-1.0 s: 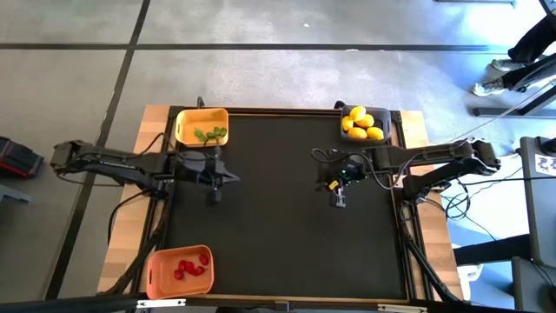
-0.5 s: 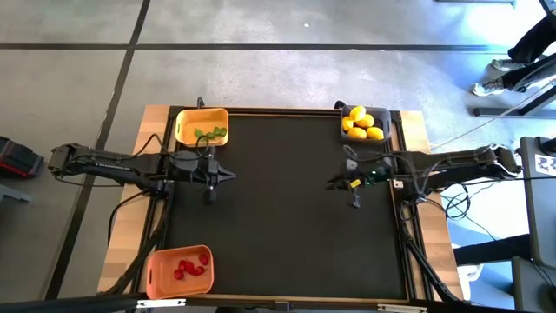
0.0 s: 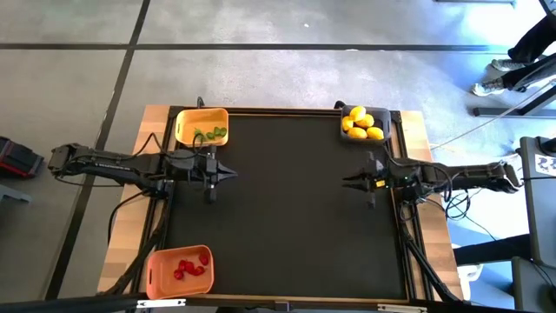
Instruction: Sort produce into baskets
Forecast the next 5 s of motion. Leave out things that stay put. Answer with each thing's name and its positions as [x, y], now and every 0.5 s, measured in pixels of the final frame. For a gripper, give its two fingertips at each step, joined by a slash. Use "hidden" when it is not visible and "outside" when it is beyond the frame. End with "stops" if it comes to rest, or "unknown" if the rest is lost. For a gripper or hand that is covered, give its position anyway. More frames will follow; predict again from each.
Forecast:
left gripper: [238, 174]/[238, 176] [234, 173]/[234, 175] [222, 173]/[222, 176] stops

